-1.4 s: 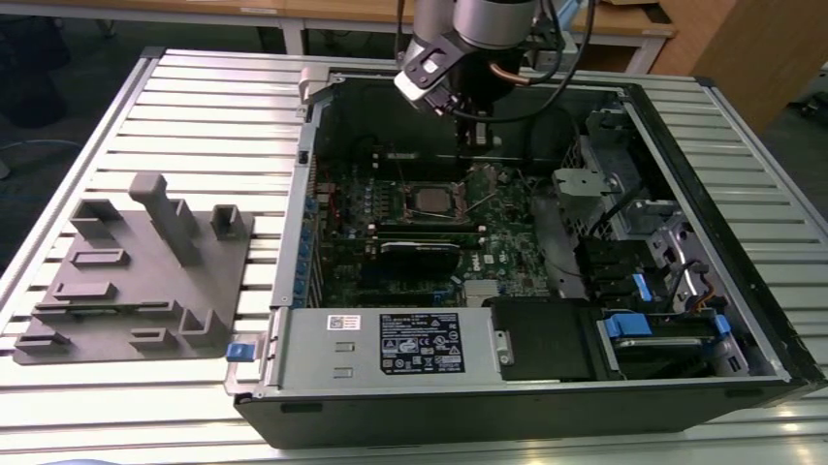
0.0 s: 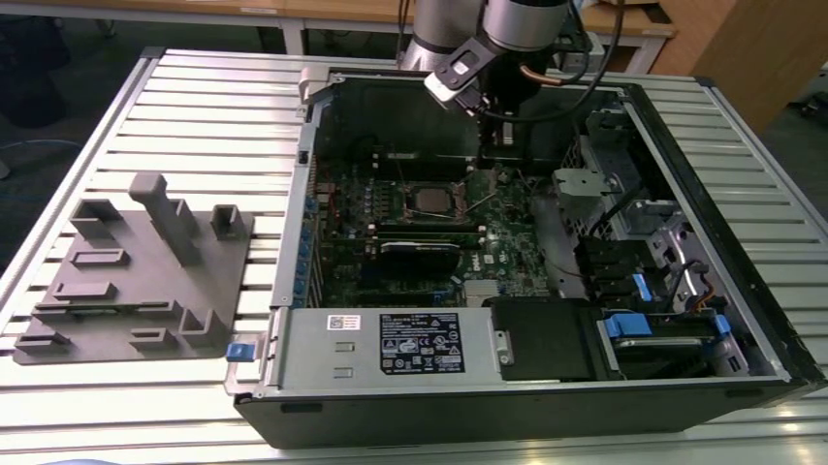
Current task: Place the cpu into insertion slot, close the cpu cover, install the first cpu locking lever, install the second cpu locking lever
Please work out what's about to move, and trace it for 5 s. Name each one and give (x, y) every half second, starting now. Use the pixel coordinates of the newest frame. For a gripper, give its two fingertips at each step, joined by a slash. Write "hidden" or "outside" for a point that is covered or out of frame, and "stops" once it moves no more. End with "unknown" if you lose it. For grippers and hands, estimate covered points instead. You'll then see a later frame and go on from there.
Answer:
gripper: (485, 177)/(485, 176) (491, 176)/(491, 176) (499, 176)/(499, 176) (507, 176)/(507, 175) (508, 176)/(508, 176) (507, 180)/(507, 180) (507, 185)/(507, 184) (506, 188)/(506, 187) (506, 188)/(506, 187) (504, 188)/(504, 187) (496, 188)/(496, 188)

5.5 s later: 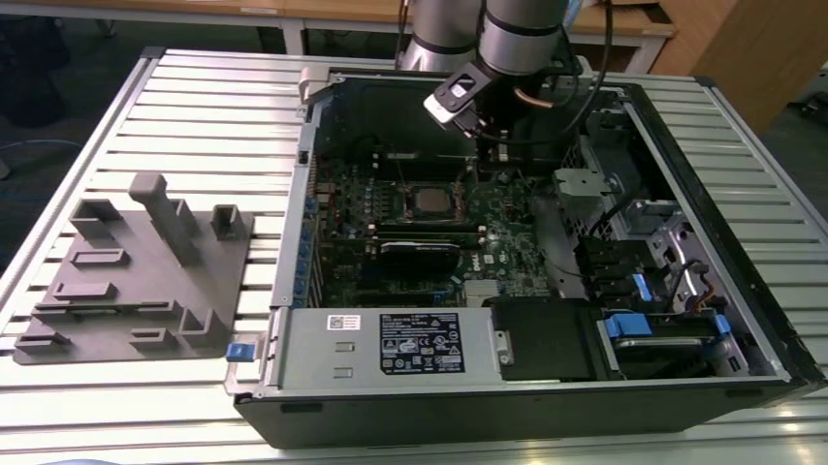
metal CPU socket cover: (463, 182) (455, 183) (446, 186) (445, 186) (444, 187) (443, 188) (440, 190) stops
gripper: (483, 188)/(483, 188) (469, 188)/(469, 188) (464, 188)/(464, 188) (463, 188)/(463, 188) (459, 189)/(459, 189) (458, 189)/(458, 189) (448, 191)/(448, 190) (439, 193)/(439, 193) stops

